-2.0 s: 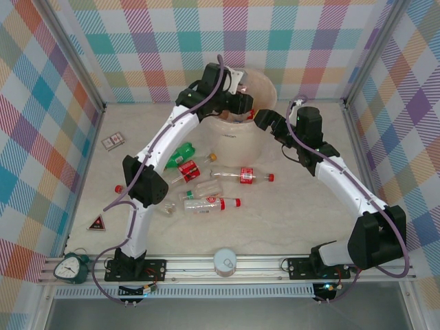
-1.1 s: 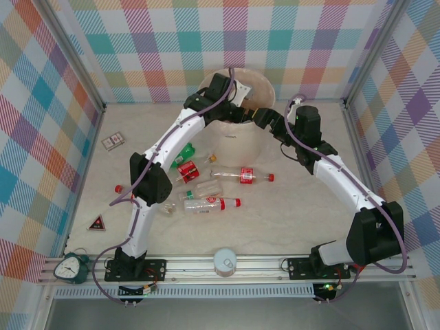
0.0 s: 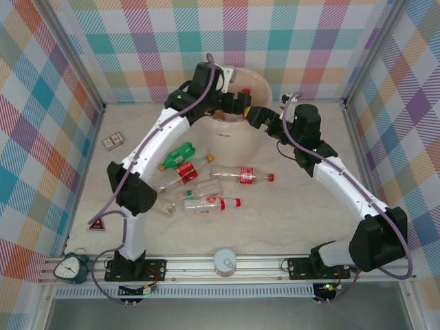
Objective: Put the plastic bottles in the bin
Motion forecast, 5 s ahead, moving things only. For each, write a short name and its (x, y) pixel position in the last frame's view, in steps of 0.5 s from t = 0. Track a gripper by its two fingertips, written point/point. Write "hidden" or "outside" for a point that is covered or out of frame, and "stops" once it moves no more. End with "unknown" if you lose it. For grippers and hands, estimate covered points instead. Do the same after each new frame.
clear cola bottle with red cap: (146, 200) (146, 200) (146, 200) (146, 200) (146, 201) (146, 201) (145, 204) (139, 195) (127, 165) (148, 135) (178, 106)
robot's left gripper: (224, 96)/(246, 100) (162, 74)/(187, 70) (129, 157)/(149, 144) (120, 198)/(138, 181) (126, 201)/(140, 183) (131, 205)/(141, 188) (132, 207)/(140, 194) (129, 201)/(136, 189) (109, 161)/(117, 149) (122, 114)/(131, 103) (172, 79)/(182, 72)
robot's right gripper: (249, 111)/(263, 119) (254, 115)/(270, 124) (254, 115)/(270, 124) (253, 115)/(268, 124) (253, 116)/(269, 124) (253, 117)/(269, 124) (253, 117)/(269, 124) (252, 117)/(268, 124) (254, 121)/(271, 127) (259, 119)/(275, 126) (259, 124)/(275, 131)

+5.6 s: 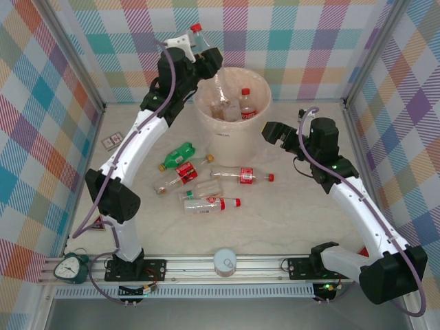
clear cola bottle with red cap: (214, 71) (216, 81) (219, 91) (221, 102) (219, 103) (218, 105) stops
green plastic bottle: (178, 156) (178, 156) (178, 156) (178, 156) (178, 156) (178, 156) (178, 156) (178, 156) (178, 156) (175, 155) (170, 150)
robot's left gripper: (206, 55)/(218, 51) (216, 74)/(230, 76) (215, 86)/(229, 88) (219, 96)/(232, 99) (219, 97)/(238, 101) (221, 95)/(243, 100) (198, 71)/(224, 72) (143, 97)/(168, 92) (149, 145)/(172, 142) (161, 156)/(182, 156) (163, 158)/(178, 157)
robot's right gripper: (265, 127)/(283, 133) (266, 110)/(283, 118) (263, 94)/(274, 99) (262, 99)/(269, 102) stops

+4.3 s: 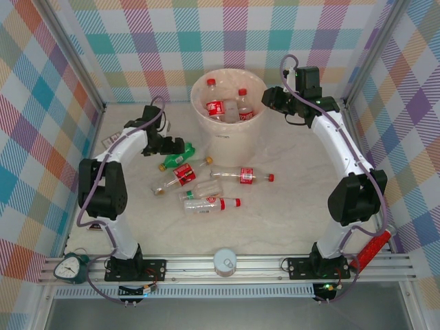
green plastic bottle: (178, 156) (172, 154) (168, 144) (164, 133) (147, 89) (188, 65) (219, 87) (229, 105) (243, 115) stops
robot's left gripper: (158, 152)/(180, 151) (162, 158)/(181, 158) (162, 158)/(176, 157) (159, 144)/(172, 141) (144, 98)/(156, 91) (184, 72)/(197, 69) (213, 90)/(225, 90) (221, 108)/(235, 110) (222, 107)/(244, 110) (224, 108)/(246, 111) (219, 92)/(243, 97)

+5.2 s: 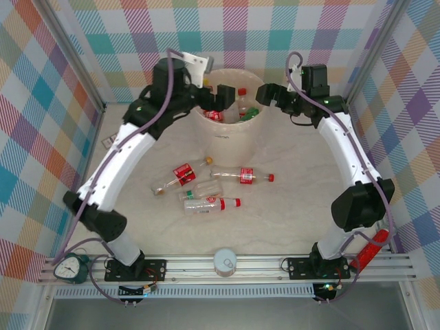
clear cola bottle with yellow cap: (181, 175) (181, 175) (180, 176) (179, 176) (175, 173) (160, 151) (137, 81) (187, 59) (225, 76) (231, 89) (237, 103)
robot's left gripper: (209, 82)/(234, 90) (156, 119)/(183, 122) (153, 169)/(176, 170) (165, 173)/(188, 175) (168, 175)/(185, 176) (154, 156)/(170, 156) (120, 84)/(136, 76) (184, 60)/(199, 56) (223, 88)/(237, 88) (227, 109)/(240, 111) (226, 108)/(248, 113)
robot's right gripper: (258, 96)/(277, 103) (260, 99)/(280, 106) (266, 122)/(286, 127) (283, 146)/(307, 150) (283, 154)/(305, 159) (283, 153)/(305, 159) (284, 154)/(306, 160) (288, 154)/(310, 160) stops

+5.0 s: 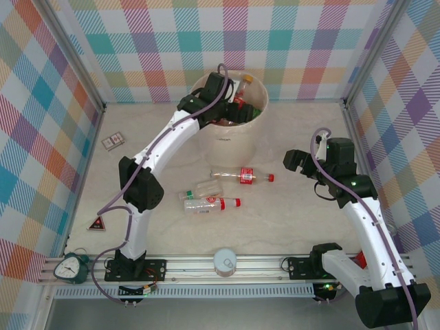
clear square bottle with green label: (202, 190) (202, 190) (202, 190) (202, 190) (202, 190) (201, 191) (195, 191) (189, 192) (185, 192) stops
clear cola bottle with red cap: (241, 175) (241, 175) (241, 175) (241, 175) (241, 175) (240, 176) (232, 177) (223, 179) (219, 179) stops
clear bottle with round red logo: (210, 205) (210, 205) (210, 205) (210, 205) (210, 205) (211, 206) (213, 211) (216, 216) (217, 218) (215, 216) (214, 214)
robot's left gripper: (226, 107)/(249, 112) (230, 96)/(249, 100) (229, 98)/(251, 103) (195, 97)/(221, 105) (168, 174)/(192, 174) (191, 185)/(213, 189) (192, 186)/(213, 191) (181, 188)/(200, 189) (174, 184)/(190, 184) (153, 103)/(170, 103) (160, 183)/(184, 181)
robot's right gripper: (288, 157)/(311, 164) (288, 158)/(311, 165) (288, 159)/(311, 165) (282, 154)/(304, 160) (280, 150)/(301, 156) (282, 152)/(303, 158) (282, 152)/(304, 158) (282, 152)/(304, 158) (283, 152)/(305, 158) stops

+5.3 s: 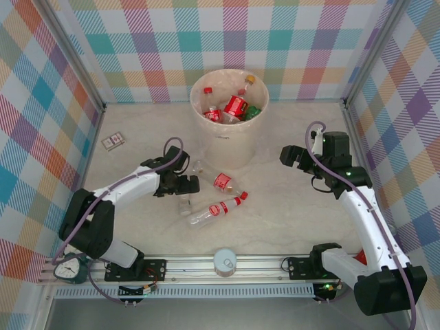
clear square bottle with green label: (184, 192) (180, 167) (175, 141) (189, 89) (228, 88) (241, 97) (246, 105) (248, 106) stops
robot's left gripper: (170, 191)/(194, 189) (176, 192)/(190, 190) (170, 154)/(184, 154) (172, 83)/(187, 84) (228, 82)/(241, 85) (244, 104)/(256, 107) (237, 102)/(257, 108) (237, 93)/(251, 94) (237, 102)/(248, 103) (209, 88)/(228, 91) (184, 172)/(204, 179)
robot's right gripper: (284, 153)/(307, 160) (276, 146)/(295, 153) (270, 106)/(278, 111) (264, 103)/(270, 107) (262, 104)/(268, 108) (262, 103)/(267, 107) (261, 103)/(268, 107) (261, 104)/(267, 108) (261, 104)/(267, 108) (262, 93)/(272, 99) (265, 97)/(277, 101)

